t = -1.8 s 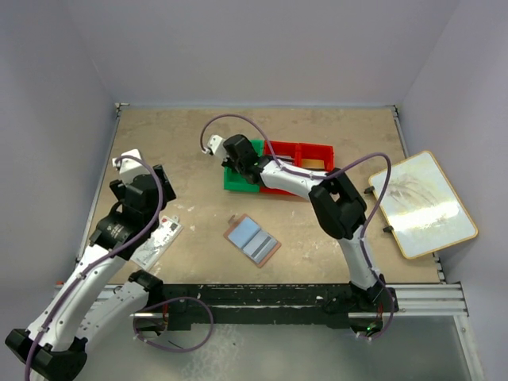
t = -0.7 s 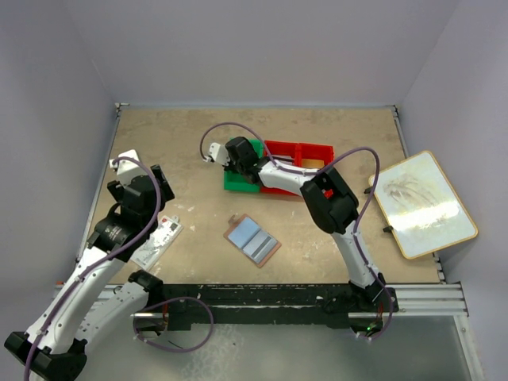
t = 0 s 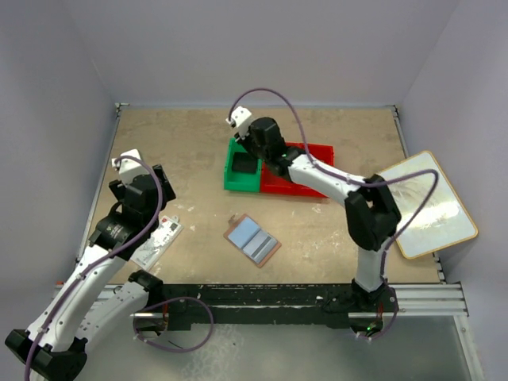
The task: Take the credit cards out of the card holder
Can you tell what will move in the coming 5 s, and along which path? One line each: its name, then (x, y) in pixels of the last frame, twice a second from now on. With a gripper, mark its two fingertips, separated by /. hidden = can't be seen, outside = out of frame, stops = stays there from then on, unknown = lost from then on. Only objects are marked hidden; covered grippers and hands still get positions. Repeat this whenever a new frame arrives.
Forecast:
silver credit card: (260, 247) (260, 247) (260, 247) (260, 247) (260, 247) (260, 247) (259, 246) (255, 242) (248, 236) (245, 233) (245, 233)
robot's left gripper: (137, 191)/(163, 182) (144, 192)/(171, 184) (181, 206)/(202, 202) (221, 224)/(236, 224) (226, 229)/(240, 230) (223, 229)/(237, 231) (224, 231)/(235, 233) (225, 233)/(233, 234) (221, 230)/(230, 231) (216, 221)/(226, 221) (231, 228)/(241, 228)
robot's right gripper: (247, 143)/(251, 139) (265, 194)/(273, 191) (262, 211)/(269, 210) (269, 233)/(274, 234) (268, 238)/(274, 239) (266, 243)/(272, 245) (264, 241)/(269, 243) (258, 236)/(262, 238) (246, 226)/(250, 227) (247, 225)/(252, 226) (257, 237)/(261, 239)

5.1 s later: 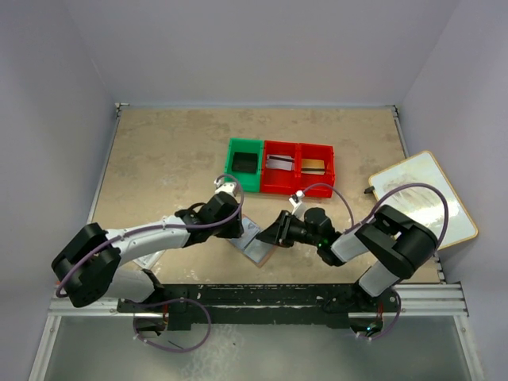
robot's left gripper: (233, 230)/(243, 231) (235, 232)/(243, 232) (233, 233)/(239, 233) (233, 233)/(238, 234) (233, 234)/(237, 235) (233, 234)/(238, 235) (244, 228)/(249, 229) (238, 233)/(243, 233) stops

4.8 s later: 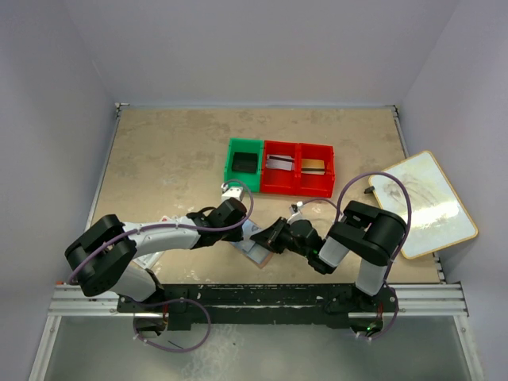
silver credit card: (249, 236) (249, 236) (254, 240) (268, 224) hidden hidden hidden hidden hidden hidden hidden
robot's left gripper: (238, 233)/(242, 234) (239, 233)/(242, 234) (238, 233)/(242, 234) (236, 229)/(243, 229) (208, 203)/(230, 205) (174, 195)/(198, 194) (164, 192)/(189, 190) stops
robot's right gripper: (251, 237)/(252, 237) (250, 236)/(251, 237) (254, 238)/(254, 238) (266, 230)/(266, 230) (294, 204)/(294, 204) (293, 173)/(293, 173) (281, 156)/(281, 156) (283, 154)/(283, 154) (281, 157)/(281, 157) (281, 155)/(281, 155) (280, 162)/(282, 158)

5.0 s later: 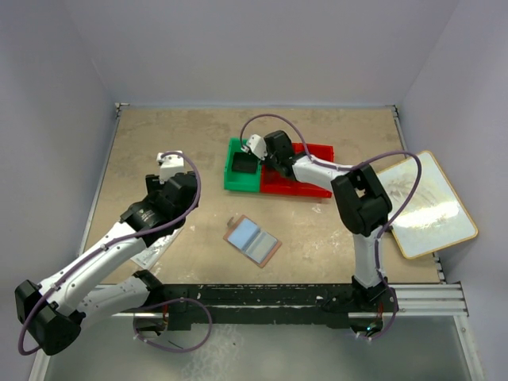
robot's left gripper: (163, 193)/(187, 191) (164, 193)/(188, 191) (165, 193)/(189, 192) (165, 194)/(189, 192) (166, 194)/(190, 193) (168, 195)/(192, 194) (189, 203)/(211, 206) (224, 220)/(242, 223) (226, 232)/(241, 236) (224, 238)/(235, 241) (224, 237)/(234, 240)
robot's right gripper: (280, 162)/(282, 159) (276, 157)/(278, 155) (271, 174)/(271, 174) (280, 170)/(280, 170) (282, 165)/(282, 165) (279, 160)/(287, 158) (272, 223)/(279, 222) (265, 228)/(272, 226) (264, 236)/(270, 235) stops

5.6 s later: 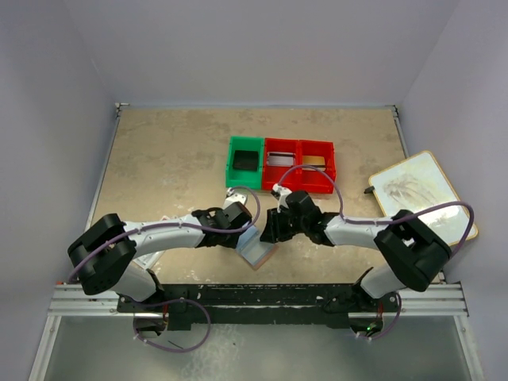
brown card holder with blue sleeves: (250, 244) (250, 244) (250, 244) (250, 244) (250, 244) (249, 246) (245, 249) (242, 252) stops
robot's left gripper: (224, 237)/(233, 240) (224, 238)/(233, 241) (224, 238)/(233, 241) (224, 238)/(233, 241) (224, 238)/(233, 241) (224, 238)/(233, 241) (225, 238)/(234, 241) (221, 235)/(230, 238) (205, 225)/(216, 227) (209, 225)/(221, 226) (219, 232)/(231, 234)
robot's right gripper: (260, 239)/(266, 237) (260, 237)/(266, 235) (261, 238)/(267, 236) (258, 236)/(264, 234) (259, 237)/(265, 235) (256, 237)/(261, 235) (248, 235)/(253, 233) (246, 235)/(251, 234) (238, 233)/(242, 232) (231, 224)/(241, 223) (247, 227)/(258, 224)

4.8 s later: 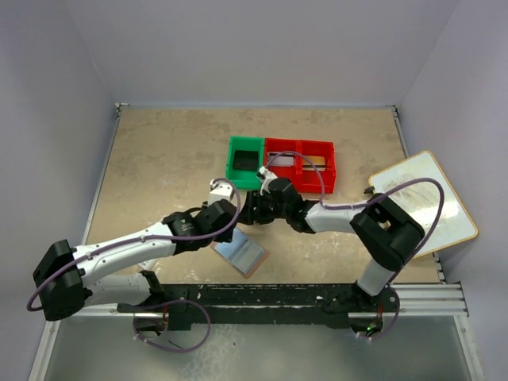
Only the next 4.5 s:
robot's left gripper: (218, 228)/(231, 230) (217, 238)/(227, 240) (216, 239)/(225, 242) (219, 241)/(224, 242) (220, 242)/(224, 242) (221, 241)/(224, 242) (221, 241)/(224, 242) (221, 241)/(224, 242) (221, 241)/(223, 242) (210, 236)/(214, 236)
robot's right gripper: (237, 219)/(248, 218) (249, 236)/(258, 233) (249, 246)/(256, 243) (246, 245)/(252, 243) (248, 244)/(256, 242) (246, 245)/(252, 243) (247, 245)/(254, 242) (241, 245)/(247, 242) (238, 245)/(244, 243) (232, 245)/(237, 244)

